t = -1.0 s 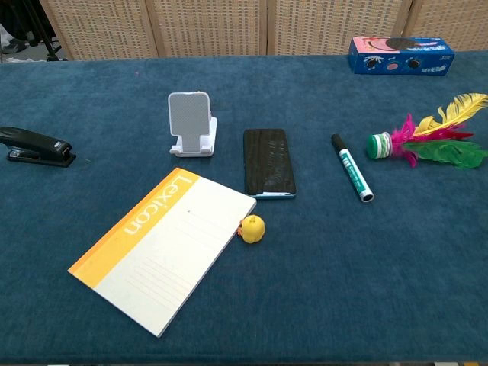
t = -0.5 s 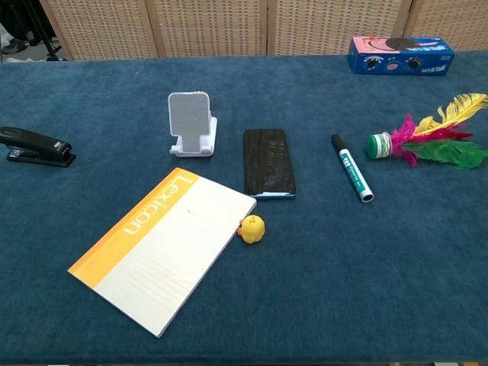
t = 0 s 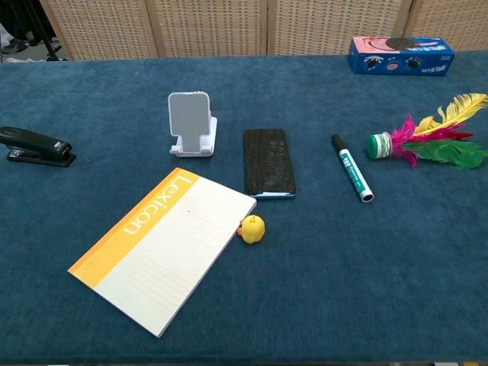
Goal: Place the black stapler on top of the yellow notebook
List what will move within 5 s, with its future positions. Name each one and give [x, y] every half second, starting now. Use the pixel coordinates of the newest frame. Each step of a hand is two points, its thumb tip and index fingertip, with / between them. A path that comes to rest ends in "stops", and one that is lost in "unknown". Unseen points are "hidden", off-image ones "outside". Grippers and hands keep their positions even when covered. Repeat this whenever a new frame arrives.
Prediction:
black stapler: [36, 146] [36, 146] [36, 146] [36, 146] [36, 146] [36, 146] [36, 146] [36, 146] [31, 151] [32, 143] [42, 122]
robot hand: outside outside outside outside outside [0, 153]/[34, 117] [7, 155]/[44, 131] [7, 153]/[40, 135] [5, 152]/[30, 140] [6, 140]/[29, 130] [16, 119]/[39, 109]

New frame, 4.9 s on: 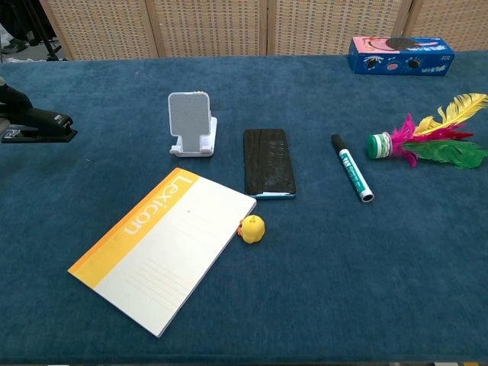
black stapler: [34, 125] [73, 109] [124, 131] [162, 159] [174, 194] [172, 218] [158, 223] stops
robot hand: [8, 122]/[31, 112] [44, 105]/[70, 95] [95, 125]/[123, 116] [133, 150]/[163, 142] [146, 180]/[177, 171] [145, 203]/[176, 193] [122, 215]/[167, 192] [97, 210]/[165, 161] [33, 117]/[97, 55] outside outside

